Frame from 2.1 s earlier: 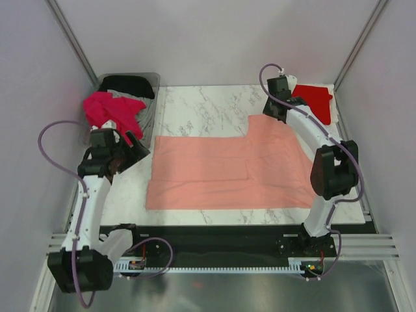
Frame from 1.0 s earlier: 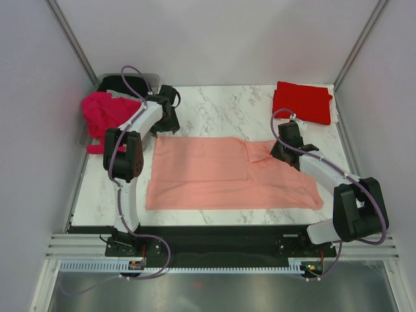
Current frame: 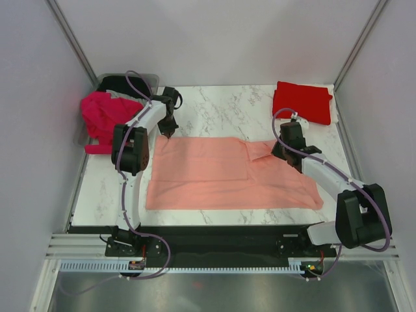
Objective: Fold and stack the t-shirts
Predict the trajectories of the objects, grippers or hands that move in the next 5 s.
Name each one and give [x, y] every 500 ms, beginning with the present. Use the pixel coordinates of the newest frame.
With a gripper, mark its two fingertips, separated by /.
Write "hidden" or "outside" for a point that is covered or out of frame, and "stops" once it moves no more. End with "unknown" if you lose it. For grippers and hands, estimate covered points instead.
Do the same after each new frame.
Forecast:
salmon pink t-shirt: [231, 174] [232, 177] [234, 181] [234, 183] [233, 184] [232, 183] [226, 175] [219, 164] [220, 160] stops
robot's left gripper: [169, 137]/[169, 137] [166, 142]/[166, 142] [163, 157]/[163, 157] [161, 166]/[161, 166] [147, 186]/[167, 176] [160, 178]/[180, 172] [161, 189]/[181, 184] [194, 202]/[212, 196] [217, 212]/[235, 208] [193, 201]/[214, 198] [177, 212]/[197, 209]
robot's right gripper: [276, 150]/[276, 150] [283, 146]/[283, 146] [293, 155]/[293, 155] [296, 171]/[296, 171] [284, 177]/[295, 185] [272, 183]/[284, 190] [258, 152]/[268, 157] [227, 119]/[236, 124] [221, 105]/[232, 110] [236, 101]/[253, 107] [248, 207]/[265, 211]

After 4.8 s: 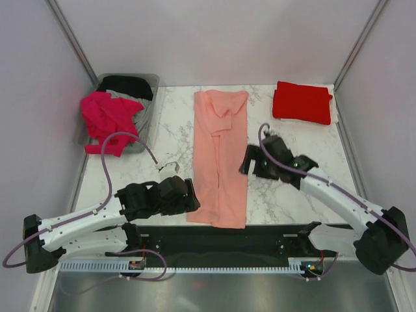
salmon pink t-shirt: [220, 159] [220, 159] [220, 159] [220, 157] [221, 150] [221, 143] [222, 134] [222, 132] stops
robot's left gripper: [179, 207]/[199, 204] [179, 216]/[197, 213] [186, 216]/[199, 214] [192, 217]/[192, 217] [194, 216]/[194, 216] [202, 187]/[202, 187] [193, 147]/[193, 147] [197, 133]/[197, 133] [198, 134]/[199, 134] [178, 121]/[193, 114] [170, 172]/[185, 166]
robot's right gripper: [241, 169]/[261, 174] [241, 219]/[256, 222] [237, 221]/[242, 222] [241, 222]/[241, 222] [248, 220]/[248, 220] [245, 186]/[245, 186] [251, 143]/[251, 143] [249, 132]/[249, 132] [247, 134]/[247, 134] [245, 109]/[263, 111] [230, 154]/[246, 154]

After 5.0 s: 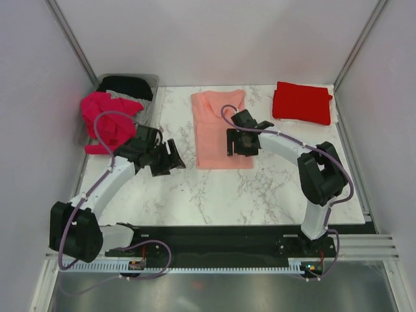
salmon pink t-shirt: [222, 130] [222, 130] [222, 130] [222, 130] [222, 130] [222, 130] [221, 138] [215, 161] [212, 160] [212, 157] [212, 154]
robot's left gripper: [171, 172]/[185, 166] [185, 173]/[198, 167] [191, 171]/[202, 165] [195, 168]/[204, 163] [199, 165]/[199, 165] [198, 165]/[198, 165] [200, 168]/[200, 168] [196, 190]/[196, 190] [185, 181]/[185, 181] [179, 156]/[179, 156] [181, 138]/[181, 138]
robot's right gripper: [230, 154]/[246, 154] [248, 160]/[263, 163] [247, 165]/[258, 167] [247, 162]/[252, 163] [247, 163]/[248, 163] [246, 164]/[250, 165] [251, 172]/[251, 172] [251, 191]/[251, 191] [250, 168]/[250, 168] [244, 140]/[244, 140] [240, 127]/[240, 127]

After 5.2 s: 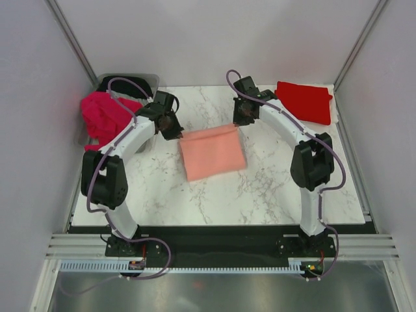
salmon pink t-shirt: [212, 153] [209, 151] [209, 151] [200, 155] [198, 157] [204, 154] [231, 142] [259, 131] [279, 111] [295, 96] [300, 99]
robot's left gripper: [181, 136]/[181, 136] [168, 140]/[183, 132] [163, 146]/[181, 137] [151, 170]/[171, 164] [147, 172]/[168, 167] [140, 172]/[161, 167] [140, 170]/[161, 166] [137, 170]/[158, 165] stops
robot's right gripper: [238, 124]/[238, 124] [226, 119]/[244, 121] [233, 143]/[247, 147] [213, 172]/[225, 174] [224, 163]/[242, 167] [217, 145]/[231, 150] [224, 150]/[224, 150] [272, 114]/[272, 114] [303, 79]/[303, 79] [311, 73]/[311, 73] [324, 81]/[324, 81]

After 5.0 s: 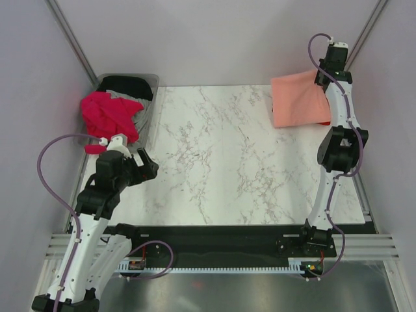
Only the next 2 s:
robot's right gripper: [323, 80]/[323, 80] [326, 89]/[326, 89] [322, 84]/[335, 92] [338, 53]/[354, 68] [250, 120]/[265, 127]

